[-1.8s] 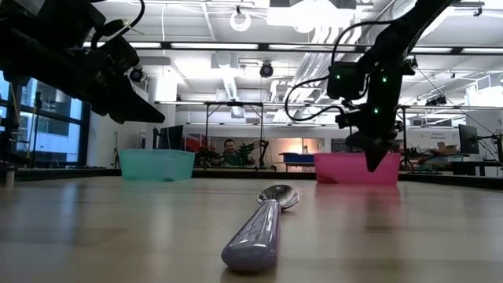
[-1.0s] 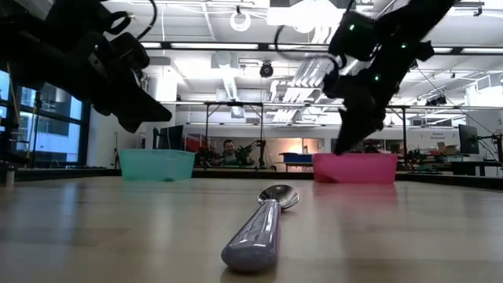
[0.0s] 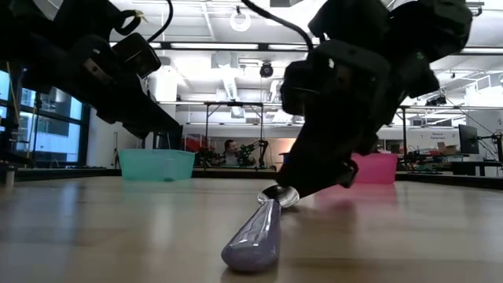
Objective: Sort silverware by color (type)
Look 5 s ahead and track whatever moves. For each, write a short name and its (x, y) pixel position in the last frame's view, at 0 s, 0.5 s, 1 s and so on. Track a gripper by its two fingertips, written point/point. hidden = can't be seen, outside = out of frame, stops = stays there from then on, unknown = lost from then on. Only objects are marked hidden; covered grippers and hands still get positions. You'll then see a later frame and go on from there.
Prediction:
metal spoon with purple handle: (259, 230) (255, 235) (243, 232) (236, 201) (236, 154) (243, 165) (260, 193) (284, 198) stops
robot's left gripper: (179, 130)/(179, 130) (176, 130)/(176, 130) (176, 130)/(176, 130) (176, 128)/(176, 128) (168, 139)/(166, 138) (171, 131)/(164, 123) (177, 123)/(169, 111) (188, 133)/(177, 121) (211, 172)/(202, 168) (227, 186)/(219, 189) (266, 153)/(268, 146)
robot's right gripper: (281, 184)/(284, 198) (273, 184)/(275, 196) (270, 190)/(271, 190) (261, 142)/(261, 142) (265, 92)/(265, 92) (257, 86)/(257, 86) (250, 72)/(250, 72) (273, 105)/(273, 105) (302, 107)/(302, 107) stops

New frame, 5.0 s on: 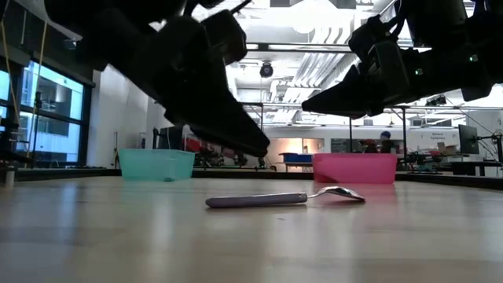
metal spoon with purple handle: (284, 198) (286, 198) (288, 198) (235, 197) (203, 153) (178, 129) (164, 134) (158, 147) hidden hidden hidden
robot's left gripper: (266, 153)/(268, 146) (258, 203)/(255, 209) (239, 218)/(236, 221) (206, 197)/(203, 199) (179, 157)/(176, 157) (171, 114)/(172, 114) (151, 130)/(153, 130) (147, 145)/(149, 145) (150, 137)/(155, 137) (173, 98)/(174, 96) (164, 62)/(161, 56)
robot's right gripper: (302, 107)/(302, 107) (302, 107)/(302, 107) (302, 107)/(302, 107) (302, 107)/(302, 107) (303, 109)/(303, 109) (303, 109)/(303, 109) (303, 110)/(303, 110) (303, 112)/(303, 112) (304, 111)/(304, 112) (360, 175)/(360, 175) outside

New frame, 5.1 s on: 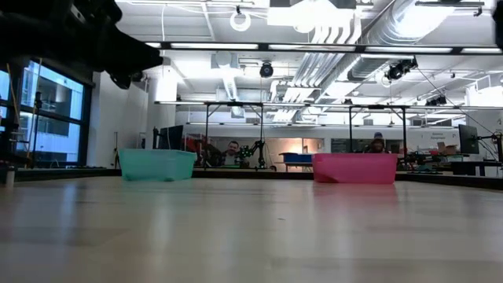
long brown utensil: hidden hidden (459, 166) (372, 168) (247, 117) (210, 55) (210, 27) (209, 19) (209, 20) (198, 25) (145, 37)
robot's left gripper: (163, 61)/(161, 56) (161, 60)/(159, 54) (148, 59)/(145, 53) (147, 63)/(142, 56) (150, 55)/(146, 50) (152, 40)/(149, 36) (178, 29)/(174, 21) (207, 23)/(203, 12) (221, 5)/outside (213, 12)/(213, 11) (161, 52)/(161, 51)
robot's right gripper: outside outside (451, 169)/(451, 169) (324, 160)/(324, 160) (206, 104)/(206, 104) (192, 14)/(192, 14) outside outside outside outside (200, 31)/(205, 35)

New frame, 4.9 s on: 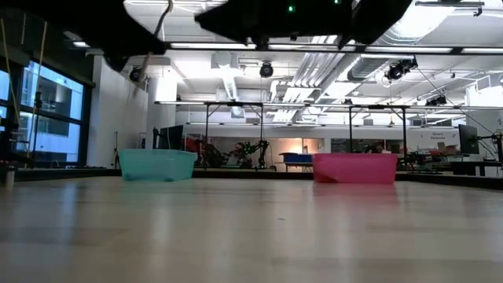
long brown utensil: (155, 38) (80, 32) (18, 40) hidden hidden hidden hidden hidden hidden hidden hidden
robot's left gripper: (168, 47)/(168, 46) (62, 41)/(61, 40) outside outside outside outside (119, 35)/(119, 35) (179, 60)/(179, 60) (176, 59)/(176, 59) (167, 65)/(167, 65) (152, 66)/(152, 66)
robot's right gripper: (195, 16)/(200, 21) (225, 94)/(225, 94) (248, 115)/(248, 115) (283, 137)/(283, 137) (286, 136)/(286, 136) (291, 107)/(291, 107) (294, 83)/(294, 83) (297, 89)/(297, 89) (353, 93)/(353, 93) (363, 90)/(363, 90) (367, 78)/(367, 78)

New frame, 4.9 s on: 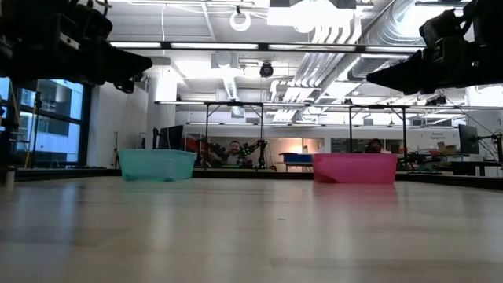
robot's left gripper: (153, 63)/(153, 63) (151, 61)/(151, 61) (142, 72)/(142, 72) (138, 72)/(138, 72) (138, 76)/(138, 76) stops
robot's right gripper: (367, 77)/(367, 77) (367, 79)/(367, 79) (371, 74)/(371, 74) (382, 70)/(382, 70) (383, 79)/(383, 79) (380, 88)/(380, 88) (379, 97)/(379, 97) stops

